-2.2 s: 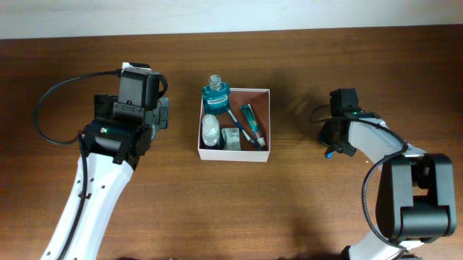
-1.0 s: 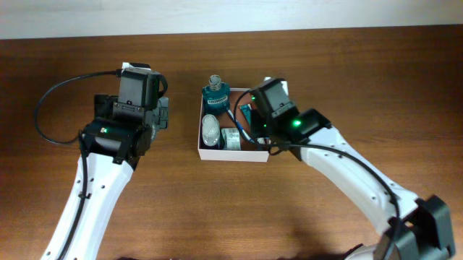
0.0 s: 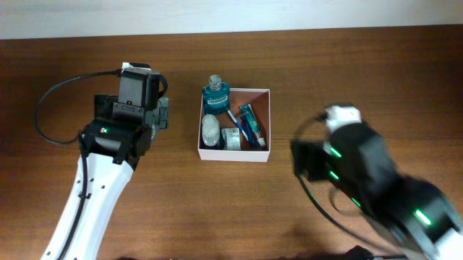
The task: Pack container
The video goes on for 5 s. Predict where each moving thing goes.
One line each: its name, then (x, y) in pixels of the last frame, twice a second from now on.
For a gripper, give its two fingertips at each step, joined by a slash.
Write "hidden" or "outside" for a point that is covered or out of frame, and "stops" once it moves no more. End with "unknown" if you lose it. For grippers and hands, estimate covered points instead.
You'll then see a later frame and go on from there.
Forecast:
robot's left gripper: (108, 104)/(151, 105) (108, 104)/(151, 105) (108, 104)/(151, 105) (108, 104)/(151, 105) (108, 104)/(151, 105) (108, 104)/(151, 105) (108, 104)/(151, 105) (108, 104)/(151, 105) (108, 104)/(151, 105) (108, 104)/(151, 105) (69, 113)/(124, 106)
robot's right gripper: (292, 144)/(330, 140) (342, 177)/(384, 170) (369, 170)/(416, 174) (384, 167)/(422, 177) (351, 146)/(386, 152) (344, 147)/(380, 152) (331, 152)/(367, 154) (325, 157)/(363, 156) stops

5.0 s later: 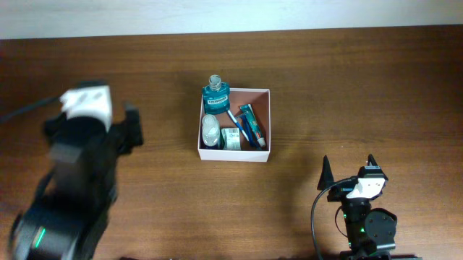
robot's left gripper: (69, 113)/(124, 106) (22, 222)/(86, 211) (64, 244)/(120, 242) (97, 213)/(145, 218) (117, 163)/(161, 168) (119, 164)/(159, 163) stops

